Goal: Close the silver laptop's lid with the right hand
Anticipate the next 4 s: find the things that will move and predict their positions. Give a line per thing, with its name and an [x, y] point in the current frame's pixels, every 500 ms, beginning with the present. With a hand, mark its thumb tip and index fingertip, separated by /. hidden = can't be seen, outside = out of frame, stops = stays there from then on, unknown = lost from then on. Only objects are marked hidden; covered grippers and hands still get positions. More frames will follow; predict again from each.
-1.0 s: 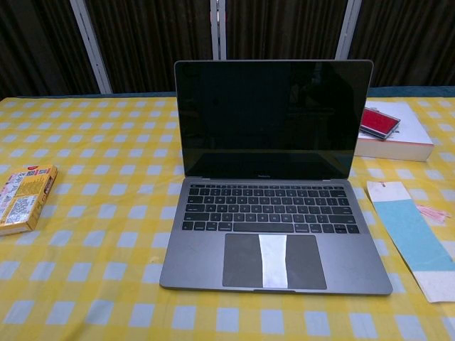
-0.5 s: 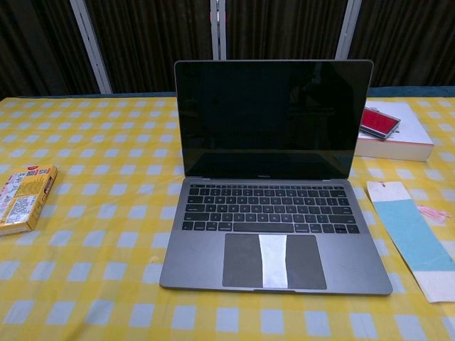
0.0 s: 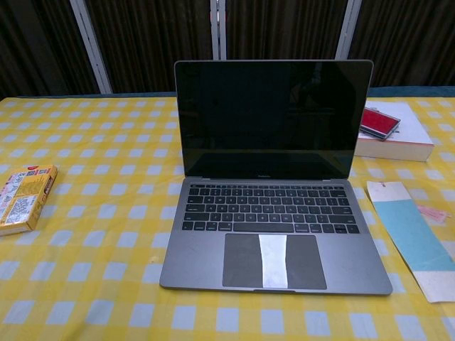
silver laptop: [273, 178] [273, 178] [273, 178] [272, 181] [267, 198] [267, 231] [267, 240] stops
five-fingered robot hand: outside [398, 10]/[347, 28] [365, 34]/[318, 43] [348, 48]/[302, 65] [337, 69]/[283, 96] [351, 130]/[292, 159] [365, 199]/[310, 223] [372, 212]/[317, 232] [385, 151]/[315, 172]

